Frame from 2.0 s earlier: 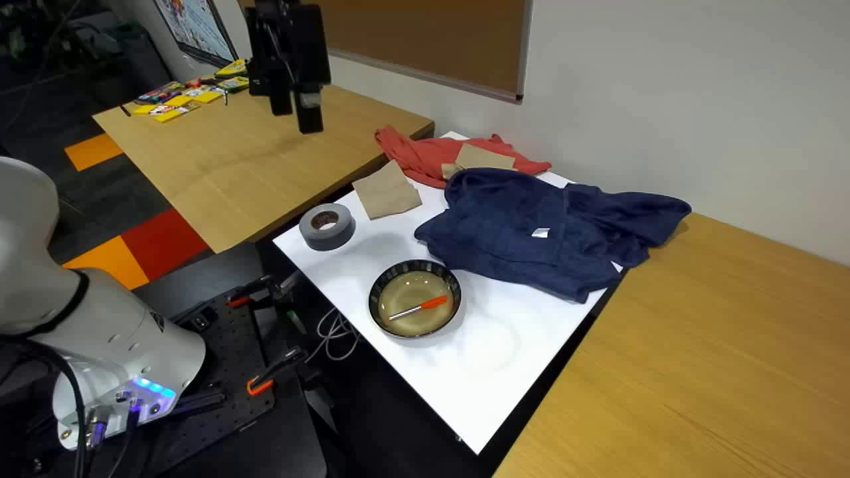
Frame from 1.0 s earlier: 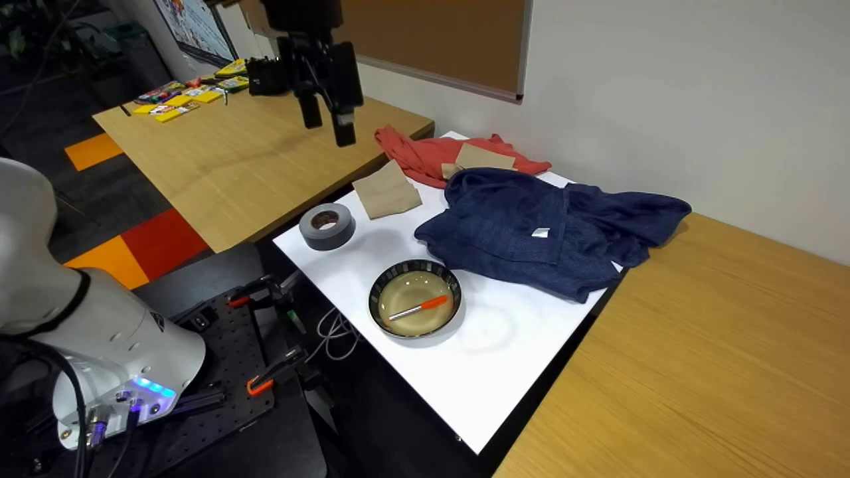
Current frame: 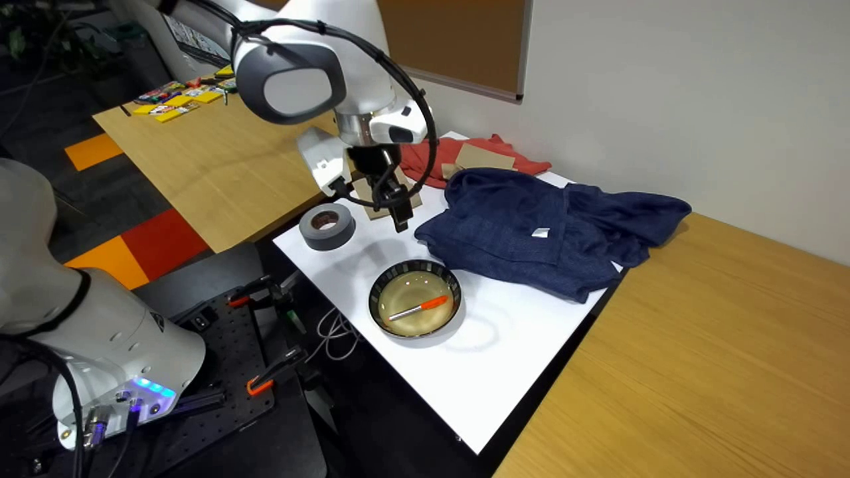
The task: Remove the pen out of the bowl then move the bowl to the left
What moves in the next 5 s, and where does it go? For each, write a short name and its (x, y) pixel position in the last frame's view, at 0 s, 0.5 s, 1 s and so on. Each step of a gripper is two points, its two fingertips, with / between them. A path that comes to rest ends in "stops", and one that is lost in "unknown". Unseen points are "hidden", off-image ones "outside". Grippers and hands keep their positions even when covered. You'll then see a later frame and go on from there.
gray pen with orange cap: (418, 308) (418, 308) (418, 308) (418, 308) (418, 308) (418, 308) (418, 308) (417, 308) (428, 304) (441, 300) (454, 295)
gripper: (403, 228)/(382, 201) (410, 261)/(394, 233) (414, 289)/(400, 260) (415, 291)/(401, 262) (417, 304)/(404, 275) (421, 314)/(408, 285) (424, 320)/(412, 294) (422, 315)/(417, 305) (422, 311)/(420, 307) (437, 304)/(435, 300) (459, 301)/(457, 296)

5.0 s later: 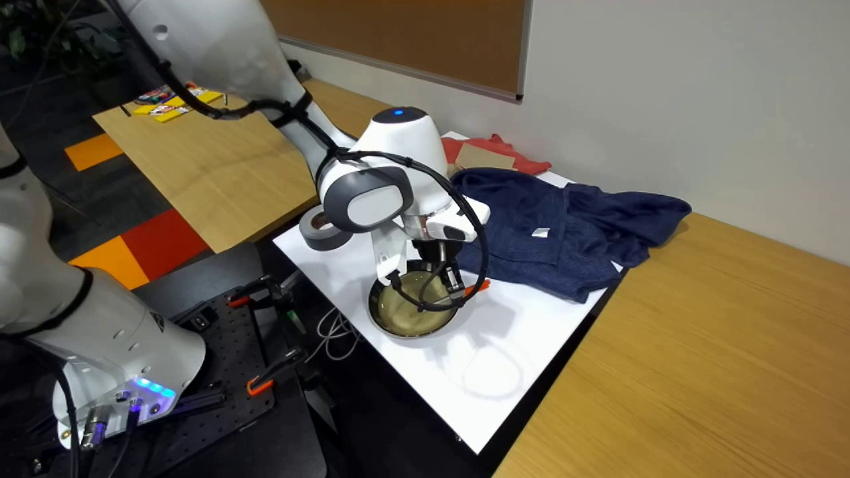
gray pen with orange cap: (454, 295) (472, 300) (489, 306) (503, 312) (508, 320) stops
gripper: (459, 301)/(457, 296) (480, 288)/(478, 284) (497, 299)/(494, 294) (512, 317)/(509, 313) (518, 325)/(514, 319) (532, 324)/(517, 302) (526, 303)/(506, 274) (474, 280)/(455, 253) (417, 262)/(397, 239) (399, 258)/(379, 239) (400, 264)/(382, 247)

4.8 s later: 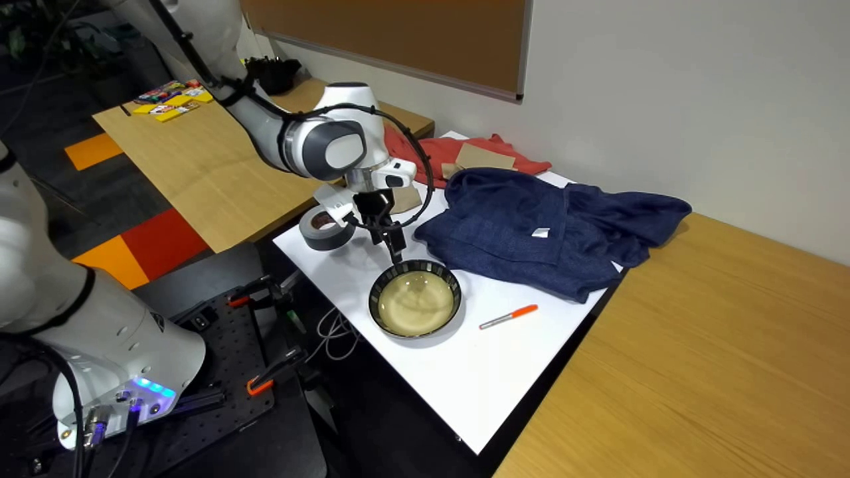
black-rimmed beige bowl: (414, 299) (414, 299) (414, 299) (414, 299) (414, 299) (417, 302) (420, 294) (420, 280) (404, 254) (393, 242) (388, 242)
gripper: (397, 260)/(379, 243) (407, 269)/(389, 253) (412, 274)/(393, 259) (412, 275)/(393, 260) (415, 279)/(396, 264) (412, 281)/(403, 274) (409, 277)/(406, 274) (402, 262)/(399, 260) (381, 238)/(378, 237) (367, 229)/(363, 228) (362, 231)/(354, 229)

